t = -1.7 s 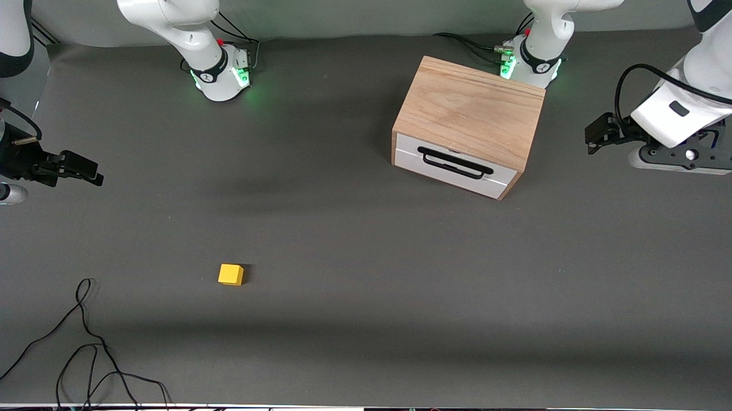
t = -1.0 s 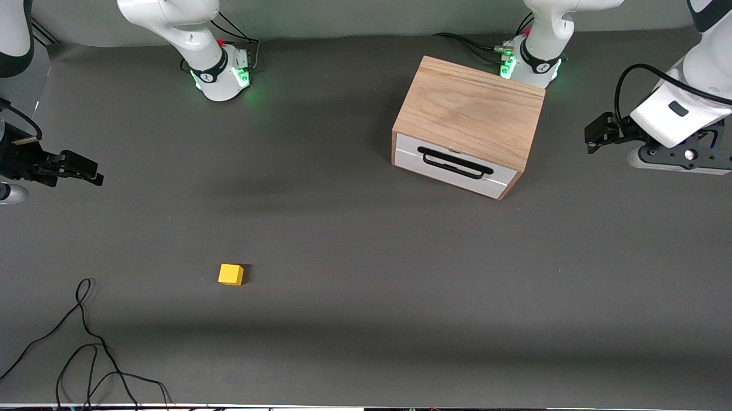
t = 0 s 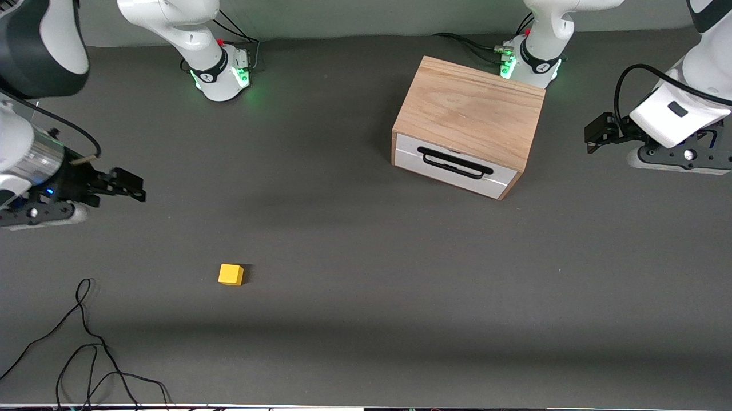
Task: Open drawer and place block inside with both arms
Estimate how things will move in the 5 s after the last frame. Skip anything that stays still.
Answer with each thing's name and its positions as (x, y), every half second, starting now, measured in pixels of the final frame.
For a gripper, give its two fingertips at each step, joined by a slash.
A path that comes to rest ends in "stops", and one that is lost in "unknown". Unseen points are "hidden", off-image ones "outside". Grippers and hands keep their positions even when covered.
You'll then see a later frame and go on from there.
yellow block: (231, 274) (231, 274) (231, 274) (231, 274) (231, 274) (231, 274) (231, 274) (233, 275) (225, 274) (201, 265) (152, 222)
white-fronted wooden drawer: (460, 147) (460, 147) (460, 147) (460, 147) (460, 147) (460, 147) (460, 147) (460, 147) (458, 150) (456, 157) (451, 169)
robot's left gripper: (591, 149)/(643, 152) (591, 149)/(643, 152) (591, 149)/(643, 152) (584, 153)/(633, 156) (544, 171)/(584, 160) (477, 192)/(506, 167) (454, 196)/(473, 168) (451, 195)/(468, 168) (443, 200)/(459, 172) (436, 218)/(452, 189) (431, 232)/(446, 203)
robot's right gripper: (102, 203)/(144, 199) (156, 228)/(197, 228) (175, 264)/(211, 265) (199, 286)/(232, 287) (210, 286)/(241, 288) (211, 280)/(241, 282) (215, 279)/(244, 282) (224, 279)/(240, 281) (222, 281)/(239, 283) (190, 272)/(211, 272) (139, 229)/(164, 227)

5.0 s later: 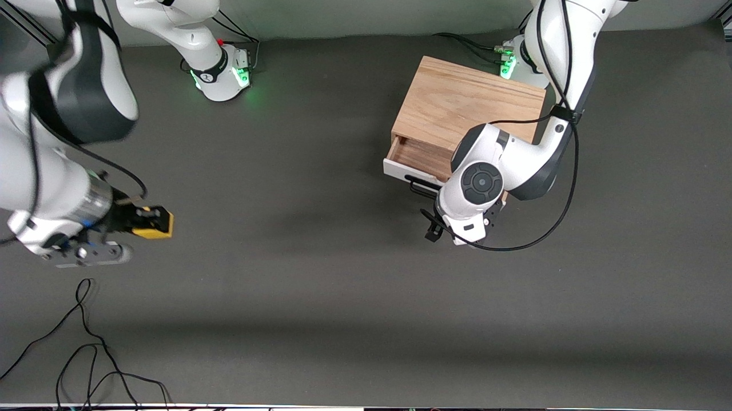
yellow block: (153, 224) (133, 196) (112, 169) (113, 169) (117, 171) (118, 171) (121, 171) (150, 171) (195, 169) (275, 167) (360, 167)
robot's left gripper: (431, 231)/(446, 202) (426, 239)/(441, 211) (425, 239)/(440, 211) (427, 231)/(444, 202) (430, 227)/(448, 198) (455, 209)/(475, 176) (527, 176)/(561, 145) (551, 145)/(597, 132) (563, 149)/(611, 147) (568, 147)/(617, 146) (597, 148)/(648, 154)
robot's right gripper: (142, 231)/(167, 229) (102, 189)/(128, 189) (97, 173)/(122, 173) (100, 175)/(124, 175) (104, 177)/(127, 177) (104, 177)/(128, 177) (108, 177)/(131, 177) (131, 177)/(155, 176) (176, 175)/(200, 174) (267, 166)/(290, 168) (350, 173)/(373, 178)

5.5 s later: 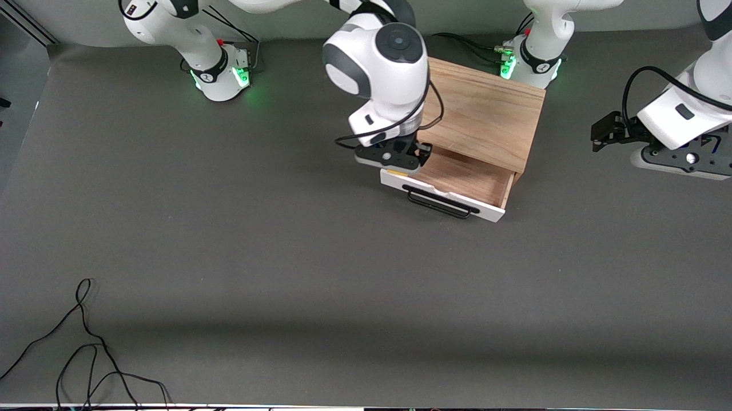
robot's right gripper: (388, 163)/(409, 168) (403, 154)/(423, 159) (404, 162)/(423, 167) (405, 169)/(423, 174) (399, 166)/(431, 175) (380, 153)/(416, 165) (237, 164)/(279, 172) (102, 165)/(146, 165) (46, 170)/(89, 173) (42, 171)/(84, 174) (40, 173)/(84, 173)

